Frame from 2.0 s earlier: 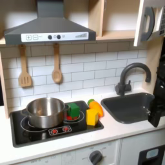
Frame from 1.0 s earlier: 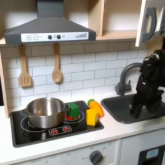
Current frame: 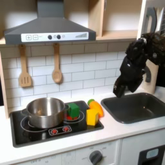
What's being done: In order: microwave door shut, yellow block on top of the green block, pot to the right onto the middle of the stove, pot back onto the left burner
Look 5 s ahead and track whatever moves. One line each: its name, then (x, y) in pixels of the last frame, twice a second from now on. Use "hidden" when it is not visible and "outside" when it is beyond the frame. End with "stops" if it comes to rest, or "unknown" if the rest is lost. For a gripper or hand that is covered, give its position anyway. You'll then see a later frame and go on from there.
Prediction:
gripper: (125, 91) (118, 85) (106, 79) (91, 79) (79, 71) (76, 66) (75, 61) (70, 60) (69, 59) (68, 54) (65, 49)

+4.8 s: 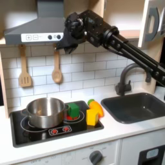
gripper: (66, 51) (65, 47) (65, 45) (63, 42) (62, 41) (58, 42) (57, 41) (57, 38) (59, 41) (60, 45) (67, 46)

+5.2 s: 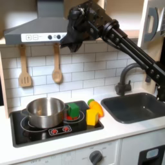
gripper: (71, 49) (73, 59) (77, 67) (82, 67) (89, 66) (92, 67) (100, 75) (107, 88) (115, 89) (124, 95) (125, 99)

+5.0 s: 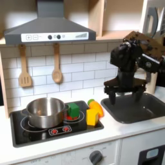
gripper: (125, 99) (115, 99) (114, 97) (118, 98) (116, 96) (104, 90) (106, 90) (105, 93) (114, 90) (114, 90) (118, 91)

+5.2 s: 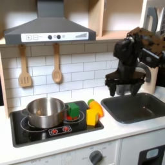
white microwave door: (155, 19) (155, 19) (155, 19) (155, 19) (155, 19) (155, 19) (155, 19) (155, 19) (155, 19) (154, 19) (150, 18)
gripper: (122, 92) (130, 95) (129, 96) (124, 96) (120, 90) (124, 85) (132, 85) (141, 83) (139, 81) (140, 79) (135, 77)

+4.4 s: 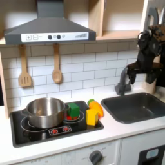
white microwave door: (155, 19) (151, 18) (146, 18) (139, 17) (136, 16) (135, 16) stops
gripper: (140, 80) (137, 78) (127, 75) (112, 70) (106, 68) (104, 68) (103, 69) (109, 70) (112, 76) (107, 86) (102, 91)

